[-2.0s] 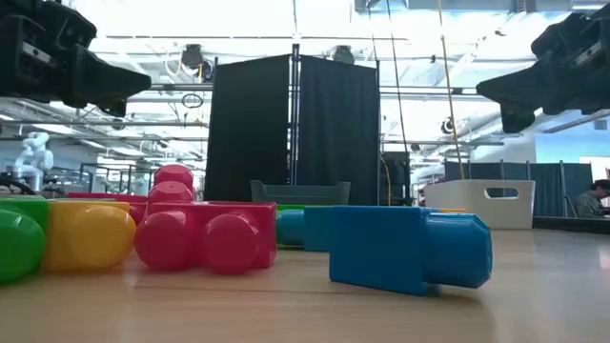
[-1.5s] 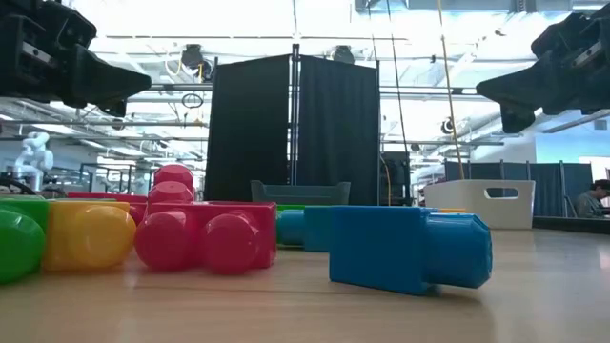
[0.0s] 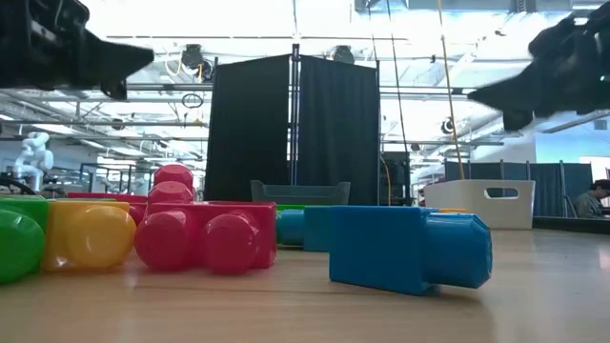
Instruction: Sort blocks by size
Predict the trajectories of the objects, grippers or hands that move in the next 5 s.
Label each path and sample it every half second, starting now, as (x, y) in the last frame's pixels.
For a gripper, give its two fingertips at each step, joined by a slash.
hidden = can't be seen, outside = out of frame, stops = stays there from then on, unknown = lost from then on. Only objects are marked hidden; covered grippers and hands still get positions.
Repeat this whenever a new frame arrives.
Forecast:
robot's left gripper: (153, 54)/(153, 54) (167, 71)/(167, 71) (197, 93)/(197, 90) (227, 110)/(228, 107) (261, 118)/(262, 116) (266, 132)/(267, 131) stops
robot's right gripper: (468, 99)/(468, 100) (450, 121)/(448, 128) (400, 133)/(400, 137) (380, 168)/(380, 170) (395, 197)/(391, 198) (386, 193)/(378, 193) (417, 203)/(408, 204) (401, 163)/(397, 166) (411, 186)/(405, 183) (453, 235)/(443, 232) (406, 211)/(396, 209)

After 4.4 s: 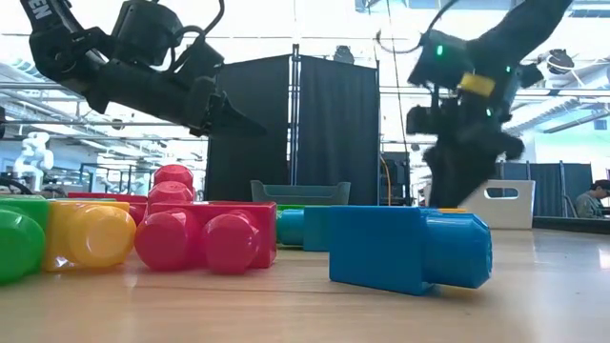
yellow block: hidden hidden hidden hidden (384, 196) (403, 174) (422, 152) (439, 140) (450, 142) (447, 140) (444, 138)
robot's right gripper: (441, 220)/(432, 218) (414, 217)/(405, 215) (389, 216)/(378, 212) (385, 235)/(376, 232) (403, 203)/(399, 199) (433, 179)/(428, 170) (449, 146)/(445, 135) (448, 160)/(445, 150) (475, 148)/(469, 150) (476, 118)/(469, 127) (452, 117)/(449, 125)

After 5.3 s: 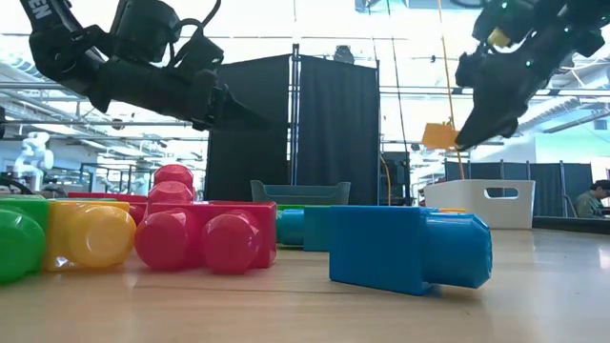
yellow block: (442, 137) (459, 158) (468, 170) hidden hidden hidden hidden hidden hidden hidden hidden
robot's left gripper: (268, 124)/(269, 123) (267, 125)/(269, 124) (267, 126)/(269, 125) (267, 126)/(268, 125) (265, 133)/(266, 132) (258, 150)/(259, 149) stops
robot's right gripper: (457, 147)/(458, 151) (476, 166)/(482, 167) (478, 180)/(488, 181) (461, 165)/(472, 169) (446, 141)/(450, 149) (430, 119)/(426, 131) (400, 132)/(395, 146) (398, 180)/(391, 188) (393, 196)/(381, 199) (392, 236)/(380, 233) (381, 222)/(375, 223)

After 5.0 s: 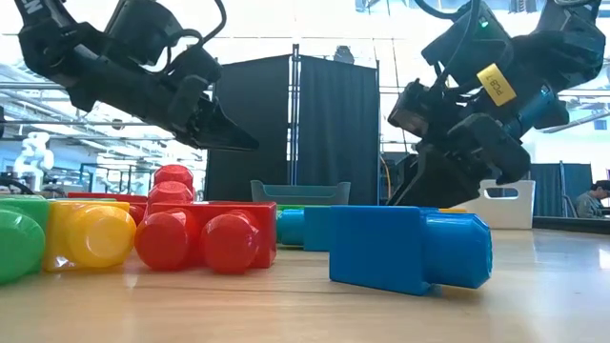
blue block: hidden (382, 168) (423, 167) (450, 165) hidden hidden hidden hidden hidden hidden hidden
robot's left gripper: (257, 147)/(258, 145) (256, 147)/(258, 145) (255, 147)/(256, 144) (253, 152)/(256, 151) (258, 149)/(261, 147) (267, 122)/(269, 120) (269, 122)/(271, 120) (271, 129)/(272, 127) (272, 120)/(272, 115) (269, 122)/(270, 118) (269, 123)/(270, 120)
robot's right gripper: (381, 224)/(375, 224) (391, 167)/(388, 171) (432, 164)/(431, 165) (443, 152)/(450, 152) (465, 168)/(473, 167) (462, 181)/(475, 178) (414, 132)/(416, 134) (407, 122)/(401, 132) (420, 143)/(405, 162) (446, 152)/(413, 182) (463, 224)/(418, 231)

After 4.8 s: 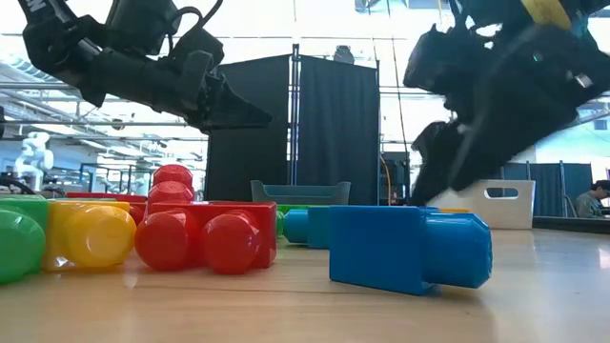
yellow block: (450, 230) (458, 231) (462, 216) (460, 174) (465, 154) (474, 148) (481, 172) hidden hidden hidden hidden
robot's left gripper: (269, 123)/(270, 120) (269, 123)/(270, 120) (269, 123)/(270, 120) (267, 125)/(269, 123) (267, 126)/(269, 124) (266, 128)/(268, 126) (263, 137)/(264, 135) (261, 142)/(262, 141) stops
robot's right gripper: (452, 196)/(414, 211) (470, 233)/(427, 239) (459, 245)/(443, 246) (464, 188)/(455, 190) (461, 147)/(464, 145) (472, 156)/(479, 153) (468, 178)/(475, 175) (469, 189)/(478, 184) (447, 157)/(453, 158) (409, 125)/(409, 132) (386, 149)/(379, 156)

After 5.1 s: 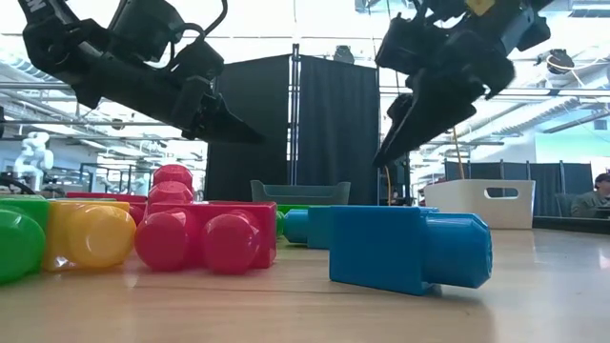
red block: hidden hidden hidden hidden (409, 172) (436, 146) (464, 136) (475, 157) (474, 177) hidden hidden
robot's left gripper: (262, 141)/(262, 140) (261, 142)/(262, 141) (261, 142)/(262, 141) (261, 142)/(262, 142) (261, 143)/(262, 142) (259, 144)/(261, 143) (259, 144)/(261, 143) (255, 153)/(257, 152) (255, 150)/(257, 151) (246, 160)/(249, 162) (205, 162)/(202, 168)
robot's right gripper: (385, 157)/(375, 164) (403, 199)/(370, 204) (402, 233)/(367, 231) (386, 228)/(368, 231) (402, 201)/(384, 206) (447, 142)/(439, 141) (453, 129)/(460, 126) (461, 168)/(475, 165) (455, 180)/(473, 177) (437, 166)/(456, 167) (411, 113)/(424, 127)

